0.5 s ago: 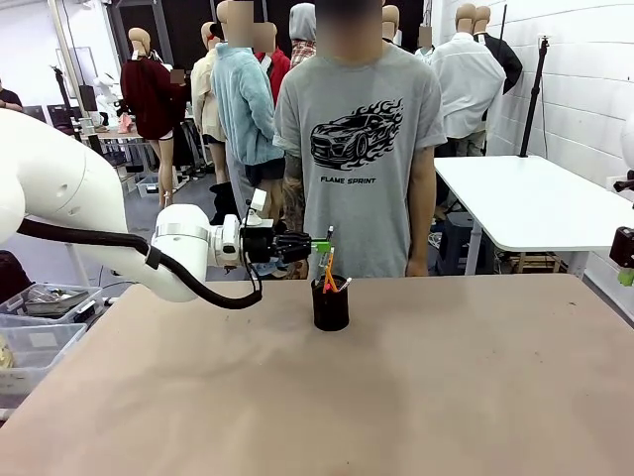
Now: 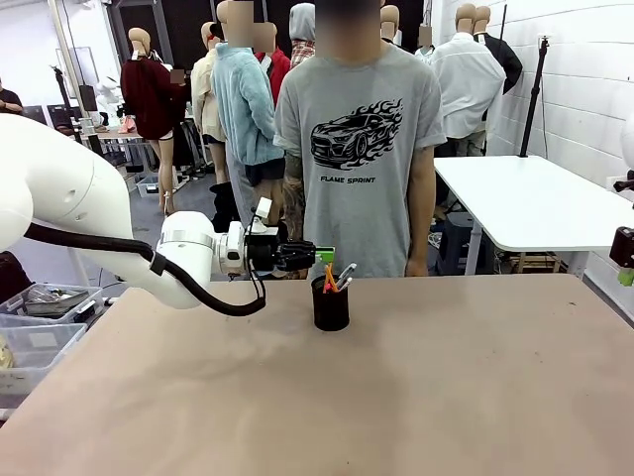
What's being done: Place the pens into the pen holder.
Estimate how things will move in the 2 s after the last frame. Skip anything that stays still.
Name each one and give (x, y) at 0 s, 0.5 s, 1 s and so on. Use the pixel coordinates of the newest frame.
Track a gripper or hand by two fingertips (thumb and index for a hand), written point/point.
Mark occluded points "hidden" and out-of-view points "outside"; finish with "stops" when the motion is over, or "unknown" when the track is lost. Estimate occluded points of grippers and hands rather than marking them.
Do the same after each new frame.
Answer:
hand on the right: (407, 287)/(412, 301) (406, 287)/(411, 301) (403, 286)/(408, 301) (399, 285)/(404, 300) (393, 285)/(398, 299)
robot's left gripper: (333, 256)/(333, 252) (324, 248)/(322, 237) (254, 238)/(247, 226) (162, 300)/(146, 287) (108, 306)/(82, 298)

